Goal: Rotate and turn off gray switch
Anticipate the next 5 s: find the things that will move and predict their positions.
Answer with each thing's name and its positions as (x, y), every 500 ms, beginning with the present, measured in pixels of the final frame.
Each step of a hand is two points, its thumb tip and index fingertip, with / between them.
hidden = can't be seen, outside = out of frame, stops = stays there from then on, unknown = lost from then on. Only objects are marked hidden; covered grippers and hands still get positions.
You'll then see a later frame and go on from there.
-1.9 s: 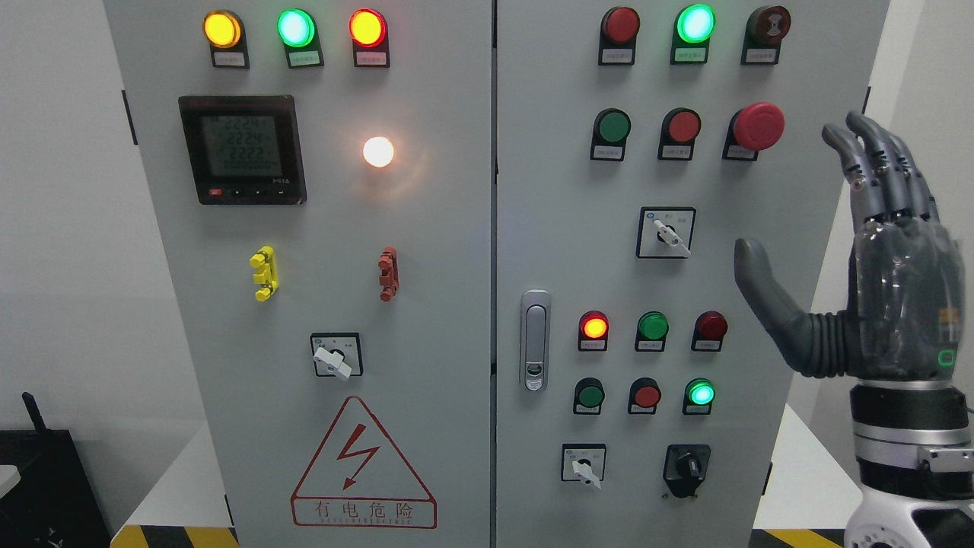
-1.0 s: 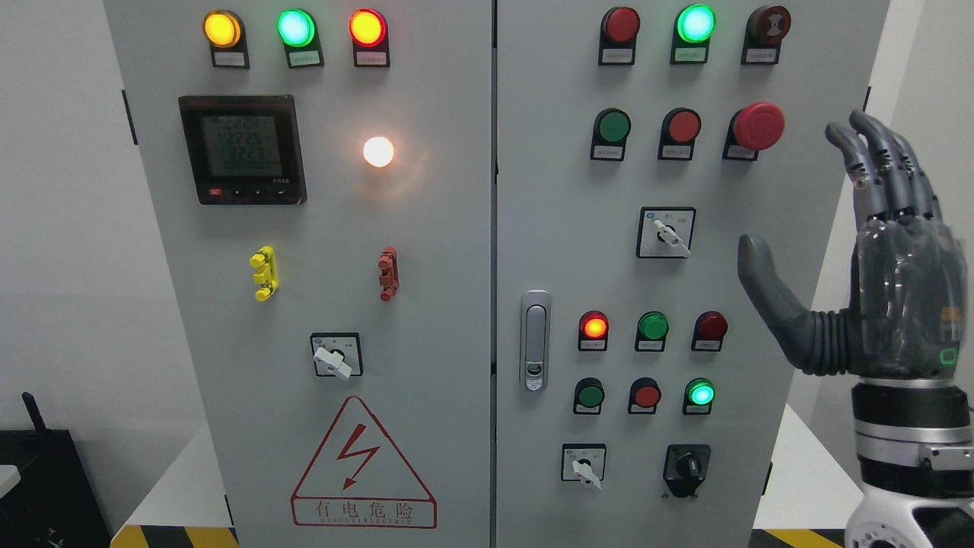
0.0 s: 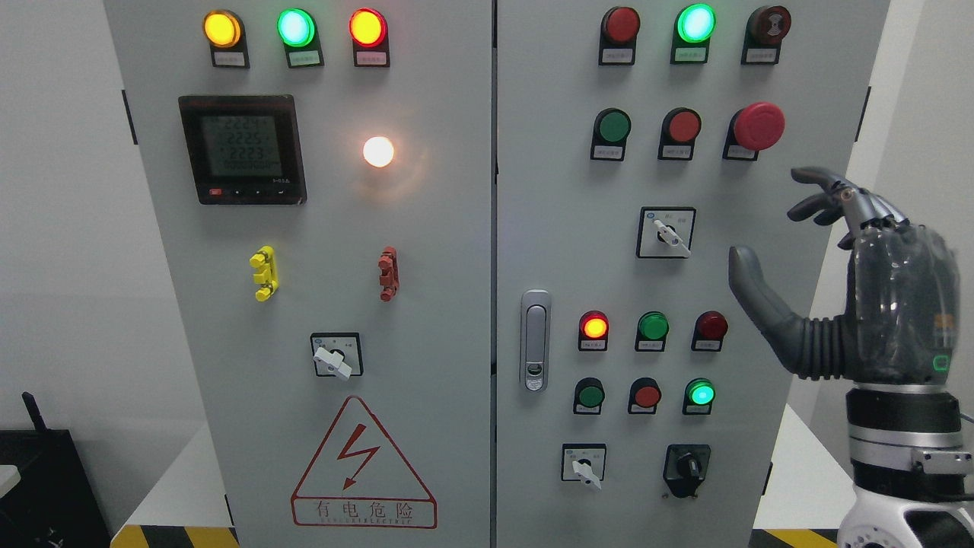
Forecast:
gray five-fingered robot hand: (738, 250)/(794, 174) (714, 263)/(767, 215) (699, 262)/(750, 234) (686, 248)/(735, 244) (663, 242)/(711, 241) (649, 244)/(697, 243) (643, 249)/(692, 245) (642, 250)/(690, 245) (642, 247)/(688, 244) stops

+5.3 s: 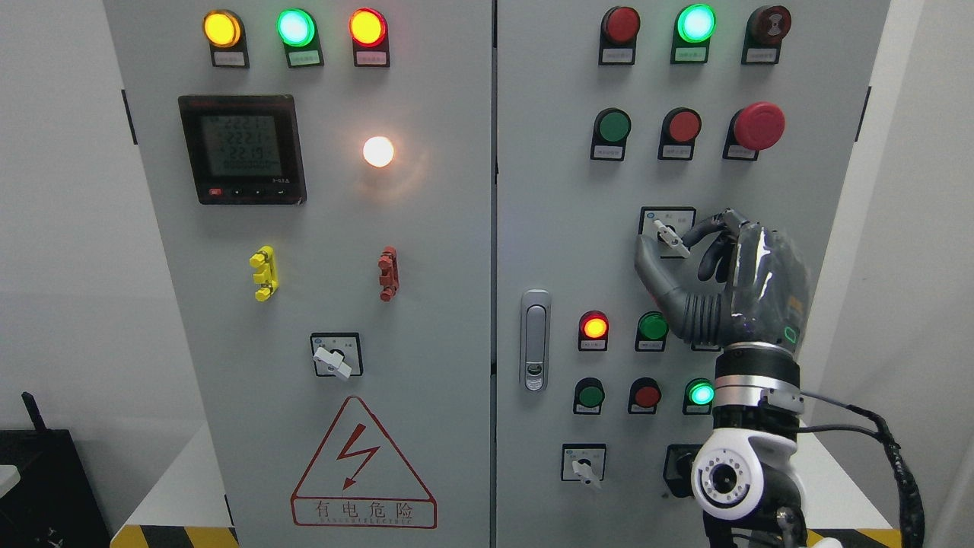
gray five-fingered robot hand: (641, 239)/(683, 241) (641, 237)/(682, 241) (641, 237)/(682, 241) (643, 235)/(681, 241) (645, 233)/(680, 241) (646, 232)/(679, 241) (648, 230)/(679, 241) (650, 229)/(679, 241) (651, 227)/(680, 242) stops

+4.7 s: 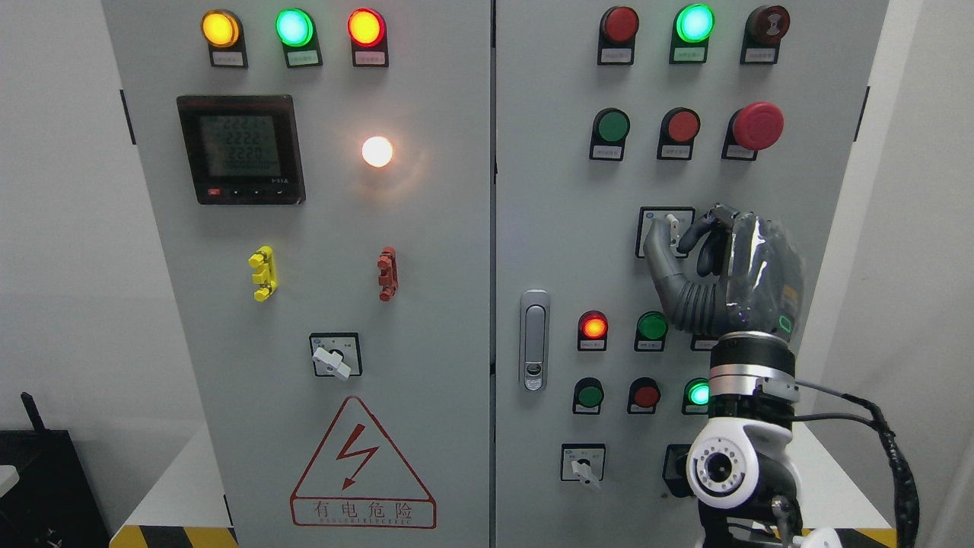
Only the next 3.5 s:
gray five-fingered robot hand: (657, 224)/(682, 247) (657, 223)/(682, 247) (659, 222)/(683, 247) (658, 223)/(685, 247) (658, 227)/(687, 251) (658, 256)/(690, 266) (657, 326)/(694, 287) (664, 365)/(705, 277)

